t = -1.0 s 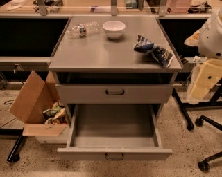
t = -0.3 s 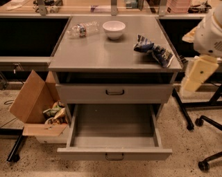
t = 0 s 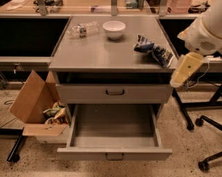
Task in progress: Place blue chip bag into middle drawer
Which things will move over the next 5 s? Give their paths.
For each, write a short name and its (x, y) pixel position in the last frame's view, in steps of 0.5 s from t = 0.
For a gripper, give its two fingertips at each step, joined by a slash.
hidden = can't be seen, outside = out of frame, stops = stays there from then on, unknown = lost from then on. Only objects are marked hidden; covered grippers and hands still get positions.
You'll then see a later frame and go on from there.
blue chip bag: (154, 51) (154, 51) (154, 51) (154, 51) (154, 51) (154, 51) (152, 53) (151, 52) (150, 49) (151, 67) (152, 94)
robot gripper with yellow fingers: (174, 85)/(178, 37) (166, 79)/(174, 36) (163, 77)/(172, 34) (155, 68)/(165, 30) (147, 62)/(156, 34) (146, 54)/(150, 40) (145, 50)/(147, 42) (146, 47)/(147, 38) (145, 45)/(147, 35) (146, 63)/(146, 54) (146, 91)/(144, 83)

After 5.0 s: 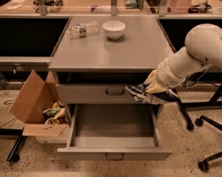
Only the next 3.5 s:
blue chip bag: (152, 94) (151, 98) (145, 109) (140, 121) (135, 127) (134, 131) (133, 134) (131, 138)
robot gripper with yellow fingers: (146, 91)/(144, 83) (145, 95)/(143, 87) (140, 105)/(138, 99) (135, 117)/(134, 111) (132, 124)/(130, 119) (131, 128)/(130, 122) (130, 131)/(129, 125) (128, 136)/(129, 124)

